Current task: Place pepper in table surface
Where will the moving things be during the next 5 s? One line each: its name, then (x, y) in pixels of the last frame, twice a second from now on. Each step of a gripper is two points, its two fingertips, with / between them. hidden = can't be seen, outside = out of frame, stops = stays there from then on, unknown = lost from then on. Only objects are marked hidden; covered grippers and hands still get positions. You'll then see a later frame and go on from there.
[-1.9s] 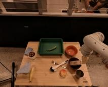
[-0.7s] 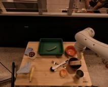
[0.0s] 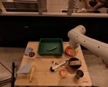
robot's right gripper: (75, 55)/(70, 45) (73, 54)/(68, 44) (71, 53)/(67, 43) (70, 53)/(65, 43) (68, 53)/(64, 44) (67, 54)/(63, 44) (65, 53)/(62, 44) (64, 51)/(59, 42) (62, 50)/(57, 41) (60, 49)/(54, 40) (58, 49)/(53, 40)

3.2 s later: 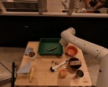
robot's right gripper: (64, 52)/(60, 43) (63, 51)/(58, 41) (61, 50)/(56, 41) (59, 49)/(54, 40) (58, 49)/(53, 41) (57, 51)/(53, 42) (57, 51)/(53, 43) (57, 52)/(54, 43) (57, 52)/(54, 43) (57, 53)/(54, 44) (57, 53)/(54, 45)

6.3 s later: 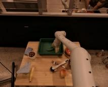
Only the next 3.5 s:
green chili pepper: (52, 49) (51, 50) (51, 50) (51, 51) (51, 51) (51, 52) (51, 53) (51, 53)
robot's right gripper: (56, 53)/(53, 46) (55, 51)/(54, 49) (55, 49)/(54, 48) (55, 47)/(54, 47) (54, 45)/(54, 45) (54, 45)/(54, 44) (55, 48)/(54, 47) (55, 52)/(55, 51)

